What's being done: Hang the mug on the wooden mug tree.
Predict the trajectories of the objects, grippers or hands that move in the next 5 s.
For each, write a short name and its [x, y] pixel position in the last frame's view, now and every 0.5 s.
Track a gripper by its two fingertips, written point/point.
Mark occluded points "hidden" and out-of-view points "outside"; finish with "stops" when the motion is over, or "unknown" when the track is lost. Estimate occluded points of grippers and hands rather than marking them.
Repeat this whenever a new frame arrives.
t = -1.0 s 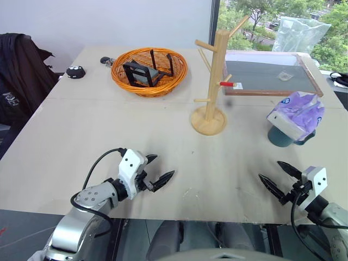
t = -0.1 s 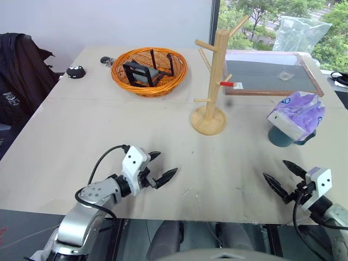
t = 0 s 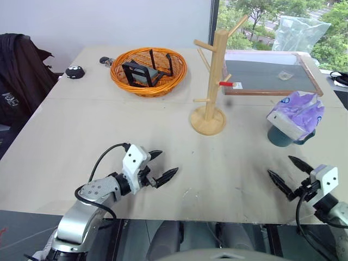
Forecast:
purple tissue pack: [296, 115] [296, 115] [296, 114] [314, 135] [332, 157] [337, 168] [335, 171] [332, 173] stops
teal mug with yellow interior: [290, 127] [290, 127] [290, 127] [290, 127] [290, 127] [290, 127] [290, 127] [288, 126] [286, 125] [281, 121] [267, 99]
left gripper: [163, 151]/[178, 167] [196, 130]/[207, 159] [196, 127]/[209, 156] [202, 133]/[211, 164] [209, 139]/[214, 172] [211, 140]/[214, 172] [210, 135]/[215, 167] [210, 131]/[217, 162] [206, 125]/[217, 155] [200, 121]/[213, 148] [184, 108]/[203, 128]
right gripper: [267, 170]/[288, 156] [275, 130]/[305, 109] [276, 132]/[297, 111] [298, 148]/[316, 130] [319, 163]/[335, 149] [319, 164]/[344, 154] [310, 150]/[335, 144] [298, 135]/[324, 133] [297, 133]/[308, 126] [297, 125]/[304, 118] [287, 90]/[289, 84]

